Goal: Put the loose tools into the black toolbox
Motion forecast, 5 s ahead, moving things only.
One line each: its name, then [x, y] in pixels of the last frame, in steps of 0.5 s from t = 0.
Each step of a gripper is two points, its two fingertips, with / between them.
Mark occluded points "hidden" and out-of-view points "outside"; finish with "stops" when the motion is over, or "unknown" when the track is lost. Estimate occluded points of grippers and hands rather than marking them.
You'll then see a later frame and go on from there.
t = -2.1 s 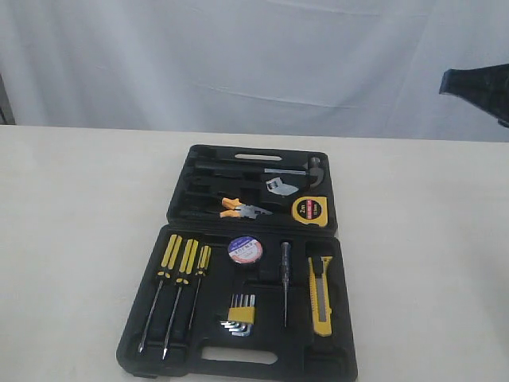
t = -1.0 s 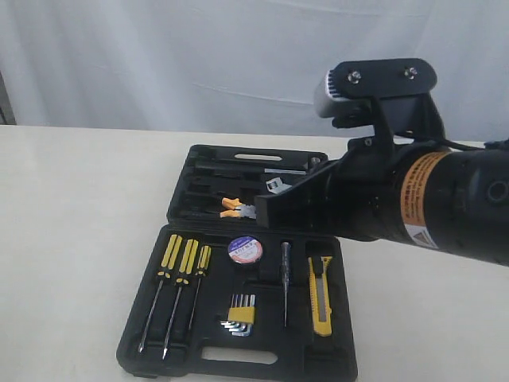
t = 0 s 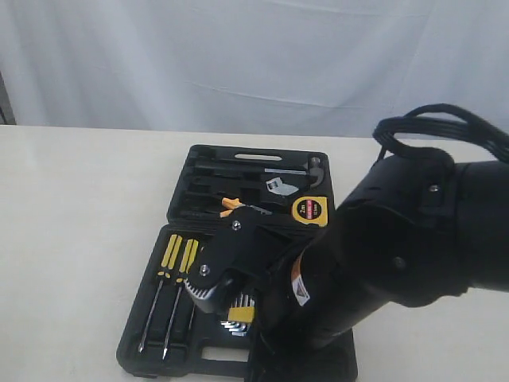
black plastic toolbox: [242, 264] [242, 264] [242, 264] [242, 264] [242, 264] [241, 264] [258, 284] [290, 279] [306, 249] [282, 296] [278, 288]
robot's right gripper: [261, 354]/[271, 337] outside/[247, 367] outside/[242, 365] outside/[244, 347] outside/[246, 353] [242, 379]/[245, 358] [261, 357]/[264, 333] [308, 270]/[311, 253] [316, 184]/[320, 171] [320, 254]/[325, 245] [314, 249]/[324, 231]

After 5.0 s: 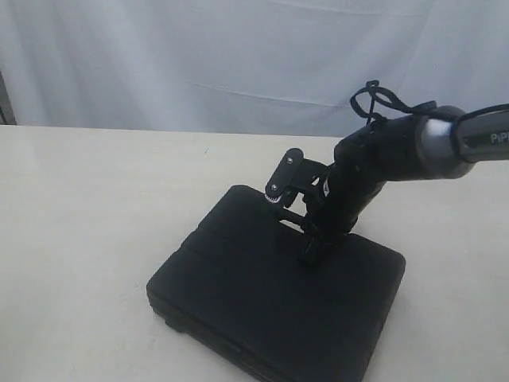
black plastic toolbox: [278, 288] [277, 282] [276, 281] [275, 286] [275, 286] [275, 286] [275, 286] [285, 274] [288, 268] stops
robot's right gripper: [314, 249]/[324, 231] [314, 243]/[335, 212] [306, 214]/[330, 185] [298, 211]/[343, 182] [273, 263]/[274, 263] [222, 359]/[222, 359] outside [317, 377]/[318, 376] [334, 313]/[335, 312] [423, 326]/[424, 325] [400, 288]/[401, 288]

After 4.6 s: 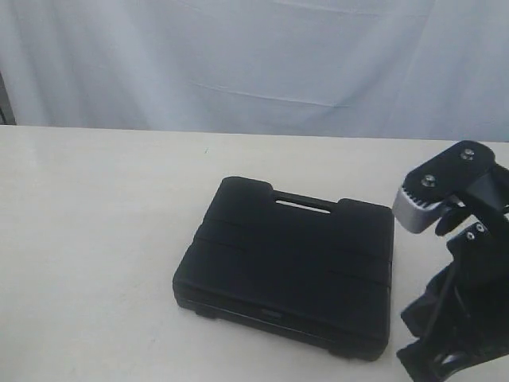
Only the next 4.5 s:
robot's right gripper: [418, 322]/[418, 322] [405, 284]/[406, 283] [449, 196]/[449, 196] [497, 252]/[498, 252] outside outside stops

